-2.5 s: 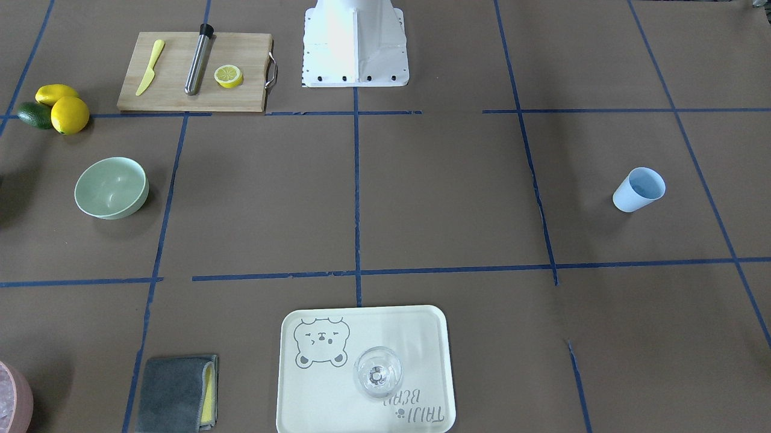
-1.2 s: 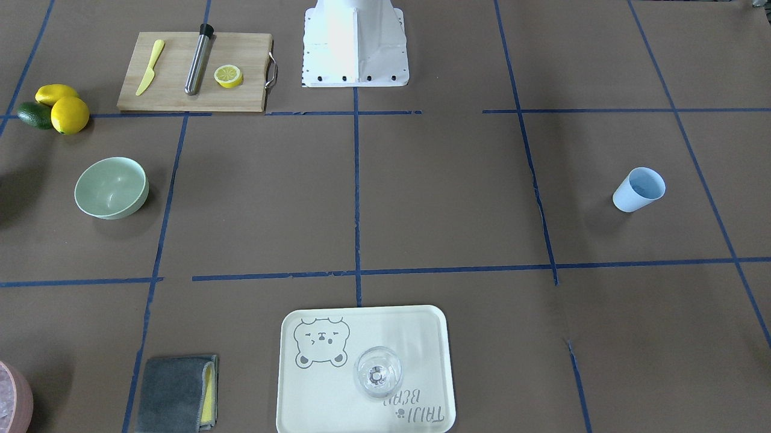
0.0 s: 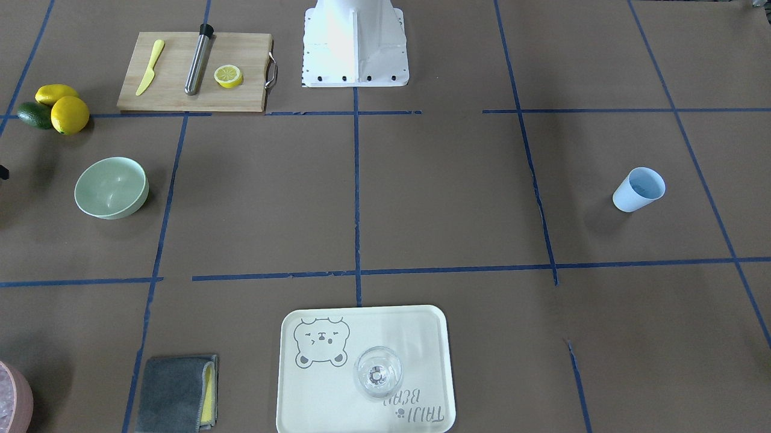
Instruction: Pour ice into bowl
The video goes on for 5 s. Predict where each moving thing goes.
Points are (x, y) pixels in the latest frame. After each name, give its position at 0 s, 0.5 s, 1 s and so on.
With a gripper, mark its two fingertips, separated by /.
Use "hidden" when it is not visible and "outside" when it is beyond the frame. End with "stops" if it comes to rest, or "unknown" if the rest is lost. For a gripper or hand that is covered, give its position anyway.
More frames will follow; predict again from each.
green bowl: (112, 188) (112, 188) (120, 186) (141, 182) (216, 175) (356, 166) (390, 174) (423, 181) (455, 188) stops
robot's right gripper: (30, 183)/outside (88, 191)/(45, 207) (96, 195)/(74, 204) (96, 197)/(94, 198) (194, 191)/(192, 192) (331, 177)/(329, 177) (418, 185)/(416, 186) (429, 189)/(427, 190) (444, 188)/(415, 190) (404, 212)/(355, 219) (187, 251)/(127, 272)

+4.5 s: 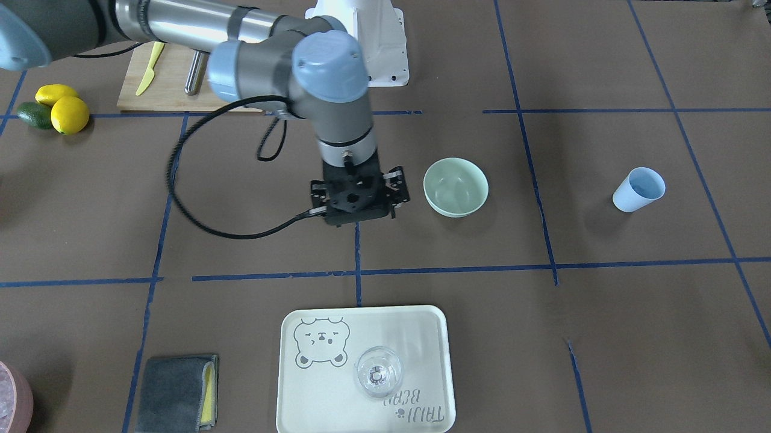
robot's left gripper: outside outside outside outside (755, 195)/(701, 182) (705, 173)/(659, 166) (687, 164)/(645, 162) (669, 163)/(629, 162) (651, 177)/(612, 176) (652, 183)/(614, 183) (661, 188)/(623, 190)
robot's right gripper: (395, 214)/(346, 222) (172, 253)/(112, 275) outside outside outside outside outside outside stops

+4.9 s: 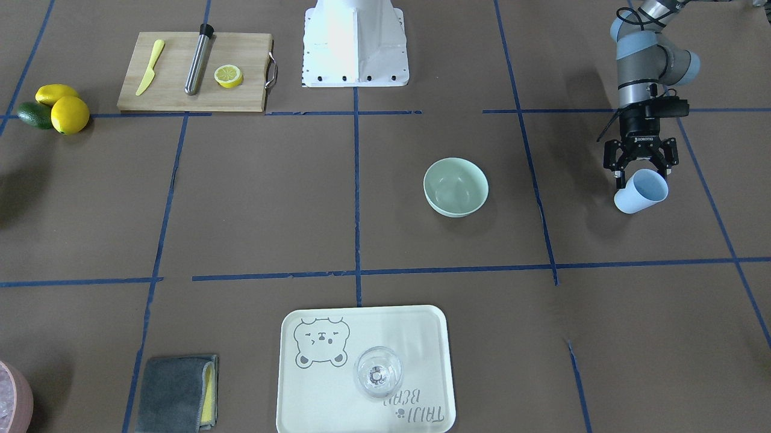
light blue cup: (641, 191) (640, 192) (639, 194) (637, 195) (618, 187) (600, 179) (595, 182) (564, 186) (537, 188) (519, 184) (513, 182)
robot's left gripper: (661, 187)/(623, 188) (652, 198)/(615, 200) (658, 202)/(621, 205) (647, 209)/(618, 211) (632, 206)/(604, 204) (613, 199)/(578, 193) (614, 200)/(577, 198) (599, 205)/(565, 206) (551, 203)/(523, 206) (531, 195)/(512, 200) (518, 193)/(509, 200)

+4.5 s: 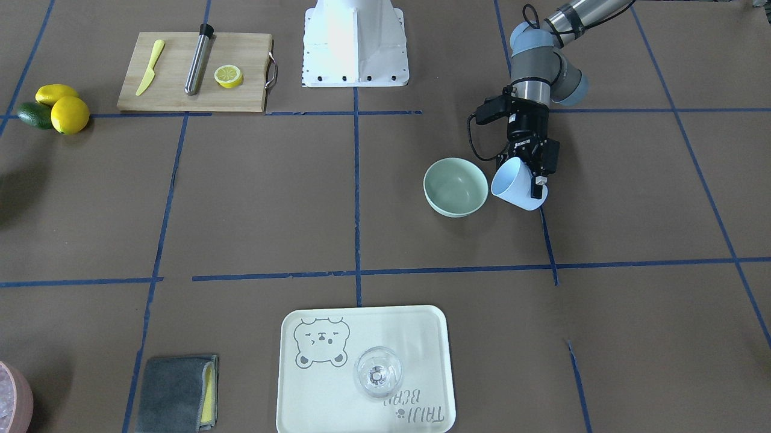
light blue cup: (518, 184) (512, 182) (507, 180) (501, 178) (499, 174) (495, 164) (487, 144) (493, 135) (519, 140) (546, 145) (587, 159)
robot's left gripper: (530, 195)/(511, 200) (517, 193)/(509, 200) (505, 190)/(507, 199) (504, 186)/(513, 196) (501, 183)/(511, 193) (501, 171)/(507, 184) (502, 149)/(488, 164) (495, 144)/(461, 144) (494, 149)/(459, 139) (537, 162)/(504, 152) (623, 178)/(590, 171)

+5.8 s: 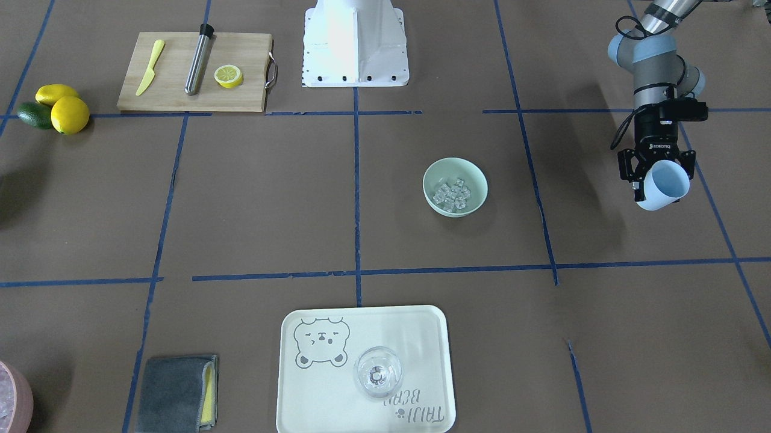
light blue cup: (663, 185) (656, 190) (647, 193) (637, 191) stops
robot's left gripper: (674, 201)/(642, 201) (662, 210)/(632, 209) (656, 209)/(627, 208) (645, 207)/(616, 205) (650, 203)/(613, 201) (658, 189)/(616, 184) (700, 187)/(651, 178) outside/(755, 181) outside outside outside
robot's right gripper: outside outside outside outside outside outside outside outside outside (98, 153)/(42, 178) (260, 142)/(209, 161)

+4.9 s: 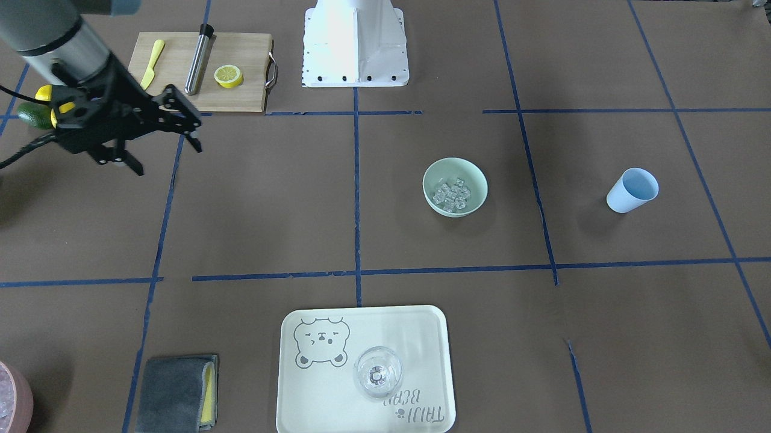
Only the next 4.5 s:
green bowl: (455, 188) (455, 188) (455, 188) (455, 188) (445, 188) (421, 188) (397, 188) (338, 187) (229, 186) (119, 184)
ice cubes: (452, 196) (452, 196) (452, 196) (452, 196) (442, 196) (420, 197) (397, 197) (341, 196) (236, 192) (131, 189)
robot's right gripper: (243, 144)/(192, 164) (364, 144)/(318, 155) (434, 176)/(391, 180) (440, 190)/(402, 193) (436, 190)/(416, 192) (430, 189)/(428, 189) (407, 191)/(405, 192) (304, 199)/(302, 200) (166, 205)/(164, 206) (84, 199)/(82, 200)

